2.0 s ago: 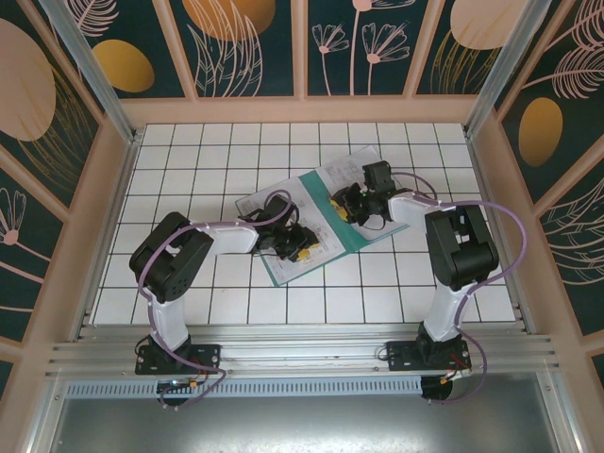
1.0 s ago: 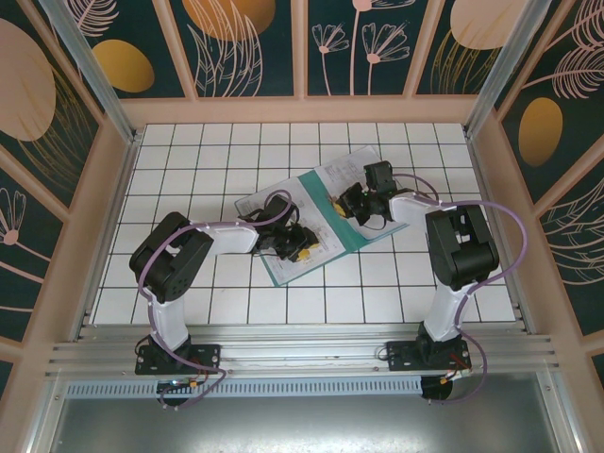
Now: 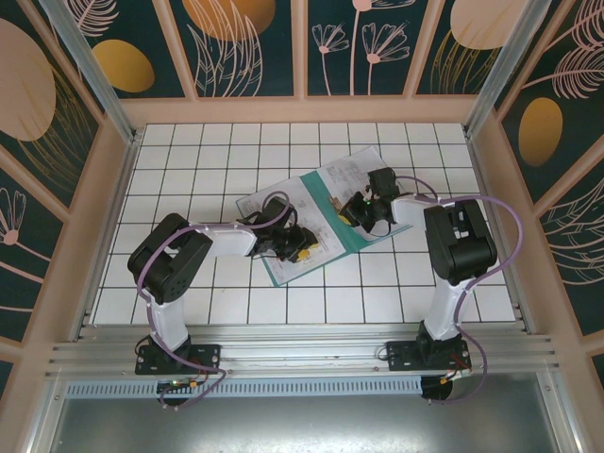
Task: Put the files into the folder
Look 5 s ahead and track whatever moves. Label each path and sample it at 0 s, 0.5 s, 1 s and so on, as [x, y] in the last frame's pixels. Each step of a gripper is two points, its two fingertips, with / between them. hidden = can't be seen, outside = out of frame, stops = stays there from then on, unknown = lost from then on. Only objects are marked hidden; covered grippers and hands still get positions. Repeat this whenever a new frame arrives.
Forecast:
robot's left gripper: [308, 253]/[316, 246] [308, 253]/[316, 246] [308, 253]/[316, 246] [308, 253]/[316, 246] [308, 253]/[316, 246] [308, 253]/[316, 246] [308, 253]/[315, 246] [293, 248]/[302, 241] [282, 240]/[298, 230] [251, 252]/[269, 238] [243, 260]/[262, 246]
robot's right gripper: [342, 217]/[342, 218] [342, 218]/[343, 219] [344, 219]/[344, 219] [344, 221]/[345, 221] [343, 223]/[343, 223] [341, 218]/[344, 220] [338, 209]/[349, 219] [333, 224]/[344, 234] [326, 233]/[338, 242] stops

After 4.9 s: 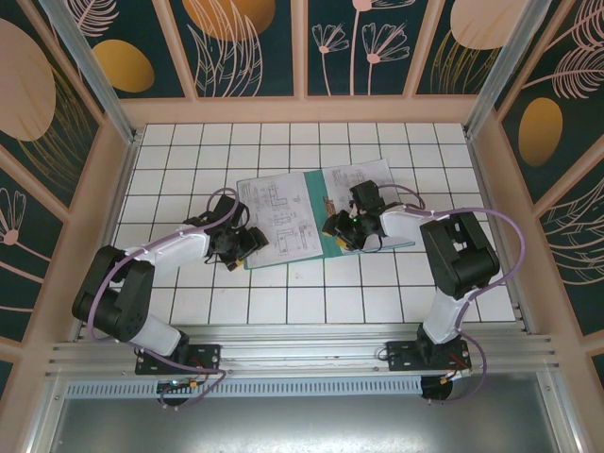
teal folder: [323, 214] [323, 214] [323, 213] [323, 211] [325, 205] [322, 203] [320, 201] [321, 200] [324, 199] stops
robot's left gripper: [244, 259]/[262, 246] [242, 262]/[261, 249] [244, 263]/[263, 249] [248, 261]/[265, 247] [254, 241]/[269, 227] [269, 221]/[280, 210] [279, 213]/[279, 212] [256, 207]/[257, 207] [268, 192]/[286, 186] [343, 193]/[360, 186] [336, 204]/[362, 193]
robot's right gripper: [325, 234]/[337, 242] [325, 234]/[337, 242] [325, 234]/[336, 242] [325, 233]/[336, 242] [324, 233]/[336, 241] [324, 233]/[336, 241] [319, 228]/[335, 239] [358, 203]/[372, 217] [383, 224]/[395, 240] [388, 214]/[399, 230] [384, 198]/[401, 222]

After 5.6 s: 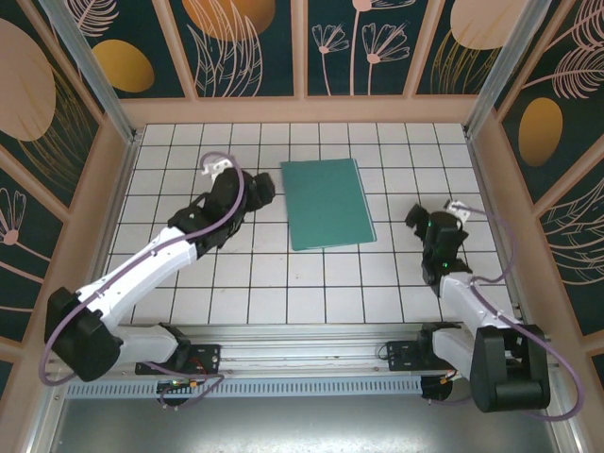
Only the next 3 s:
robot's left gripper: [231, 192]/[263, 180] [200, 217]/[234, 205] [183, 224]/[218, 213] [148, 229]/[181, 215] [153, 221]/[186, 211] [152, 211]/[185, 201] [152, 211]/[185, 201]
robot's right gripper: [422, 207]/[451, 224] [414, 207]/[446, 217] [416, 204]/[448, 213] stops

